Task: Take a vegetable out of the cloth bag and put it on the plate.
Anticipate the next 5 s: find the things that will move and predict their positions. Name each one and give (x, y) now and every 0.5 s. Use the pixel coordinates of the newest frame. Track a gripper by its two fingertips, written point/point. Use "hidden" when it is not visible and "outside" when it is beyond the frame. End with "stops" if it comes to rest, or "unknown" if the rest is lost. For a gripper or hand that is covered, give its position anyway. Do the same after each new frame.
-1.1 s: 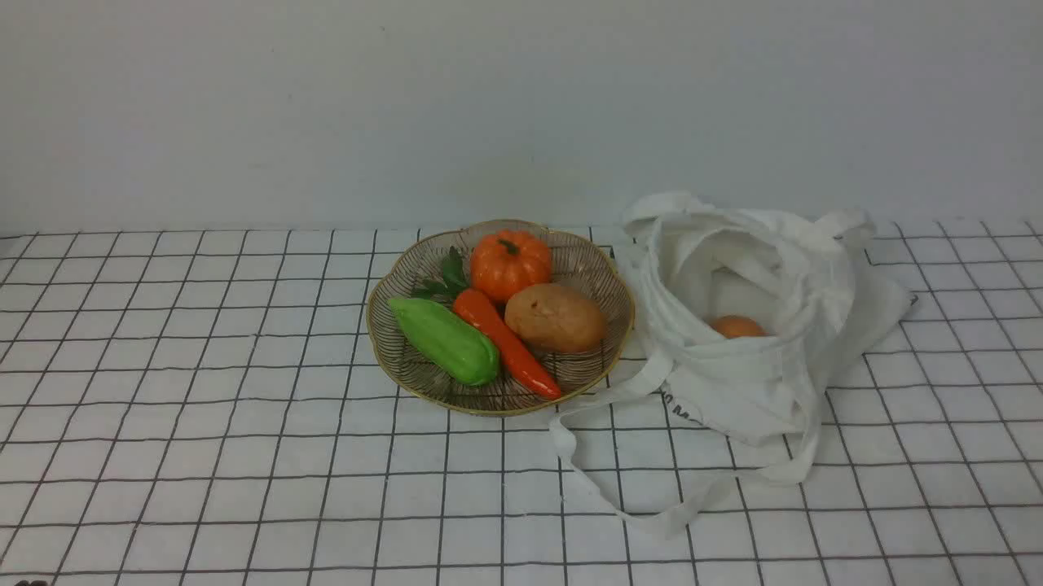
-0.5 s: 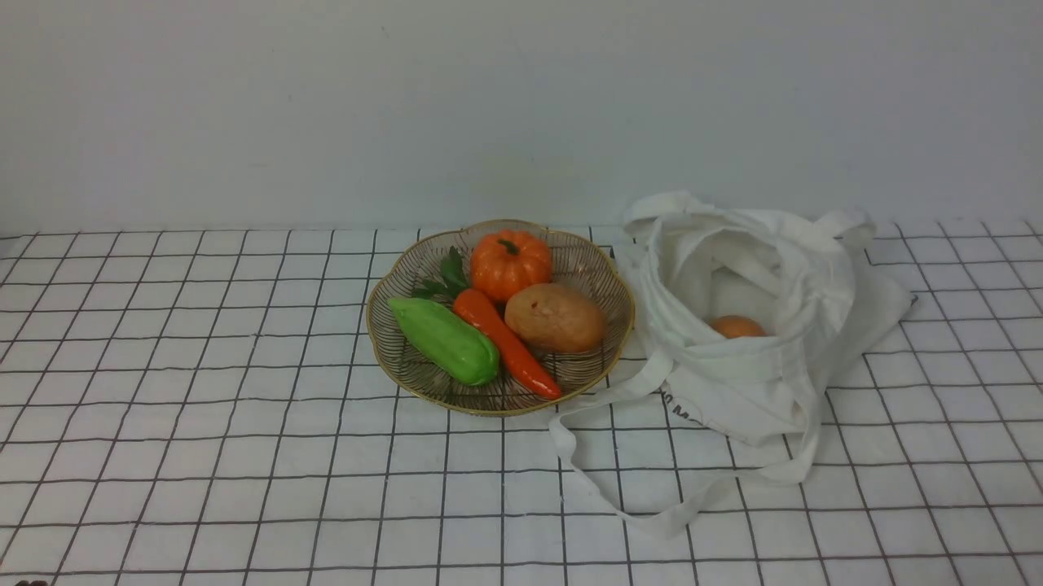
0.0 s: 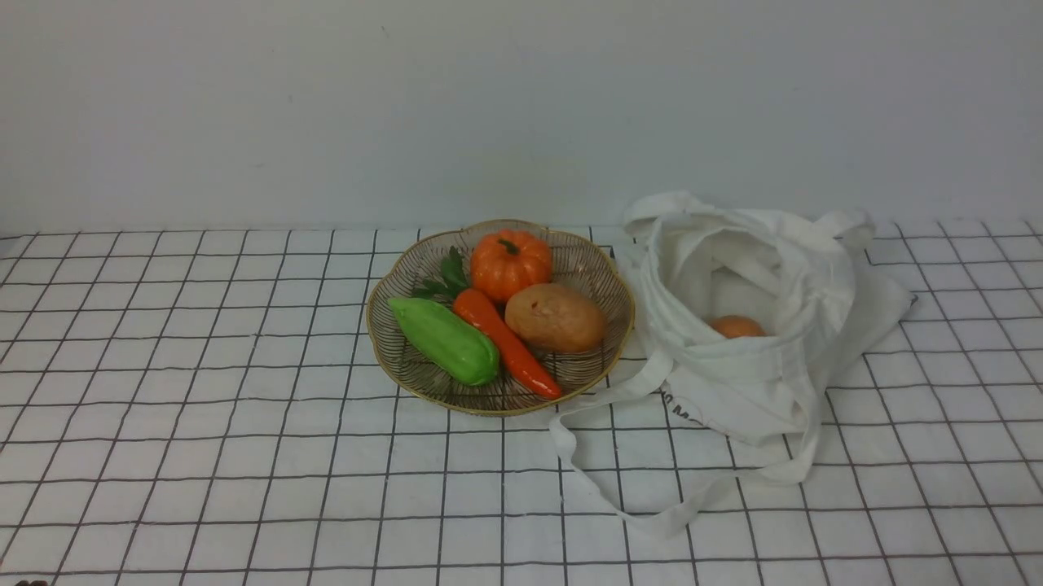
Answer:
large brown potato: (740, 343) (740, 343) (740, 343) (740, 343) (740, 343) (740, 343) (740, 343) (740, 343) (743, 345) (780, 299) (682, 252)
robot's right gripper: outside outside outside outside (933, 309)/(933, 309) (775, 261)/(776, 260) (681, 283)/(726, 273) (707, 329)/(775, 319) (699, 357)/(761, 358) (733, 299)/(789, 292) (666, 224)/(723, 225)

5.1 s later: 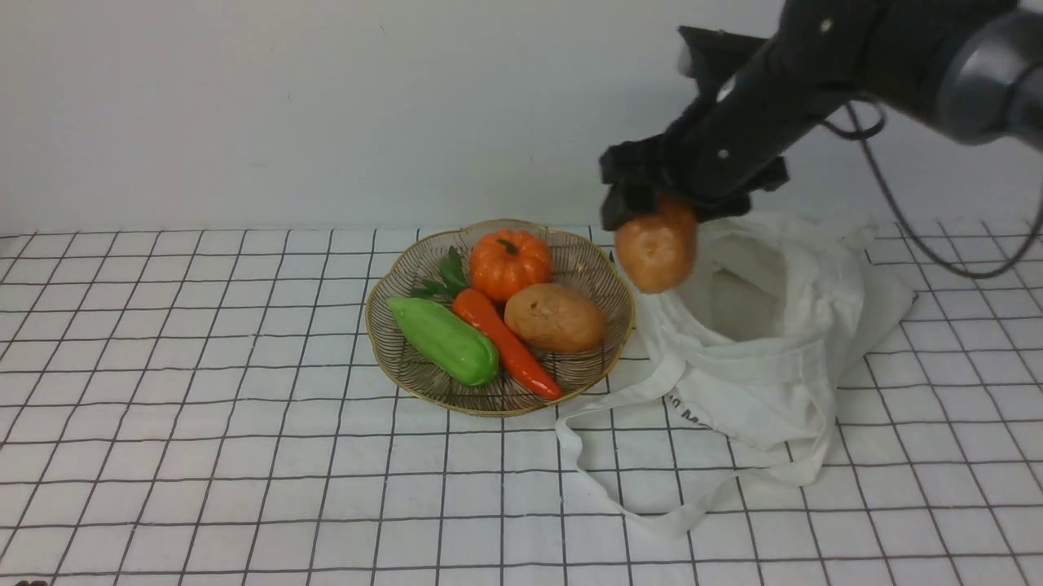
large brown potato: (655, 243) (543, 282) (498, 314) (507, 326) stops
brown dimpled potato: (556, 317) (563, 322) (572, 329) stops
robot's right gripper: (621, 219)/(675, 221) (493, 245)/(561, 240) (545, 195)/(601, 178) (705, 75)/(706, 75) (1015, 373)/(1015, 373) outside outside outside outside outside outside

